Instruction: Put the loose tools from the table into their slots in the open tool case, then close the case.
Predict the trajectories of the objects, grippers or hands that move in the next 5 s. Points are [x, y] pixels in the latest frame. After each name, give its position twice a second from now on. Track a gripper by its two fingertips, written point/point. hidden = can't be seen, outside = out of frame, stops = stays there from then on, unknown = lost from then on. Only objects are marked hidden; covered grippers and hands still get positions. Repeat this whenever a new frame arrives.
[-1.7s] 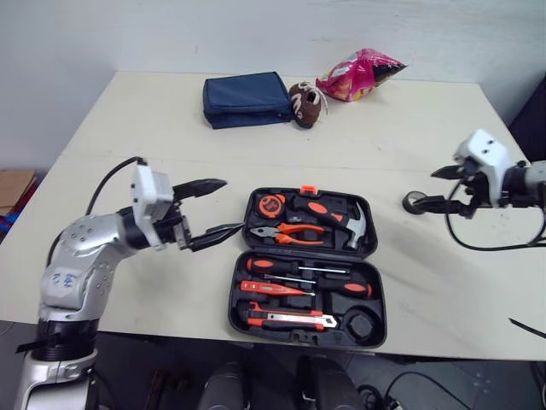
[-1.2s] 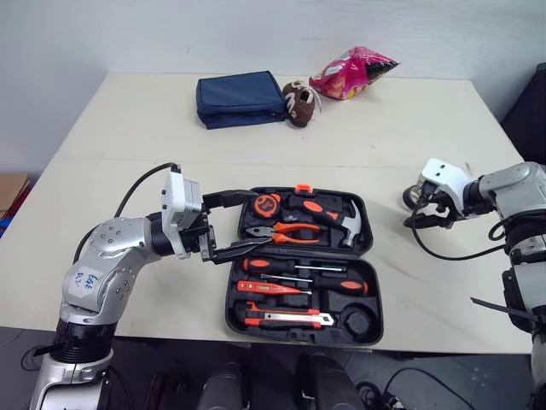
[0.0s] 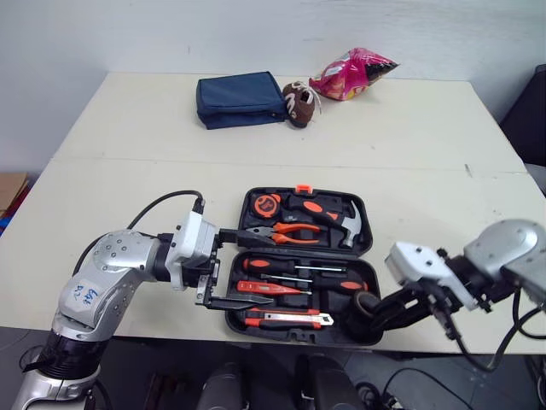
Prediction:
black tape roll: [367, 305] [364, 310] [361, 314] [361, 318] [366, 321] [371, 324] [366, 317] [358, 307] [352, 300] stops
black tool case with orange latch: [305, 266] [305, 265] [305, 264] [307, 264] [312, 265] [317, 266] [313, 260] [306, 252] [301, 246] stops
left gripper: [276, 243]/[274, 301] [272, 248]/[270, 304] [268, 252]/[266, 307] [259, 252]/[258, 299] [243, 246]/[245, 275] [228, 240]/[231, 251] [219, 230]/[225, 238] [213, 219]/[220, 228] [213, 210]/[221, 219] [240, 204]/[240, 210] [253, 202]/[250, 209]
right gripper: [369, 310]/[369, 327] [366, 303]/[371, 328] [363, 297]/[373, 328] [366, 288]/[376, 319] [377, 276]/[383, 295] [388, 264]/[389, 271] [387, 251]/[384, 260] [382, 237]/[375, 253] [377, 225]/[369, 243] [370, 218]/[369, 223] [352, 220]/[355, 225]

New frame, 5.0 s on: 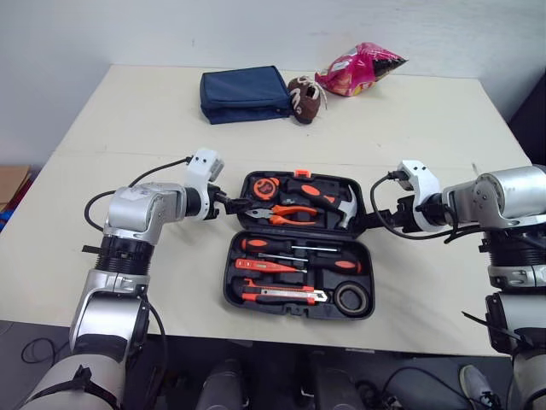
black tape roll: [352, 300] [352, 284] [352, 269] [352, 260] hidden hidden hidden hidden hidden hidden hidden
black tool case with orange latch: [301, 246] [305, 230] [308, 214] [308, 219] [307, 242] [310, 242] [305, 236] [301, 229] stops
left gripper: [253, 202]/[250, 209] [249, 194]/[248, 201] [246, 186]/[245, 192] [233, 192]/[238, 203] [219, 200]/[226, 214] [235, 194]/[237, 198] [250, 216]/[251, 221] [262, 232]/[261, 237] [308, 220]/[307, 224] [327, 217]/[325, 221] [327, 220]/[326, 224]
right gripper: [352, 220]/[355, 225] [357, 206]/[358, 212] [362, 193]/[361, 199] [374, 199]/[367, 212] [382, 254]/[371, 270] [362, 295]/[361, 300] [344, 257]/[342, 262] [339, 228]/[338, 232] [342, 229]/[342, 233] [345, 237]/[344, 242] [346, 251]/[345, 256]

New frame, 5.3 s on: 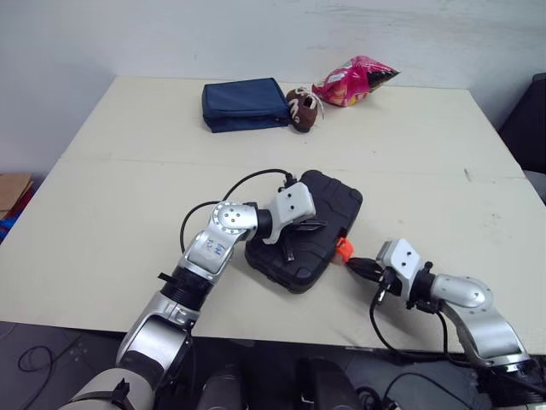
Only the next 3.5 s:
black tool case with orange latch: [304, 231] [301, 231] [298, 231] [295, 231] [293, 231] [289, 229] stops
left gripper: [328, 222]/[326, 225] [326, 223]/[325, 227] [325, 225]/[323, 228] [324, 225]/[322, 229] [321, 225]/[319, 229] [318, 222]/[316, 225] [267, 217]/[271, 234] [193, 210]/[207, 247]
right gripper: [347, 260]/[346, 264] [347, 259]/[346, 263] [347, 258]/[346, 262] [343, 255]/[342, 260] [328, 246]/[327, 250] [321, 236]/[320, 241] [351, 222]/[346, 240] [409, 217]/[398, 257]

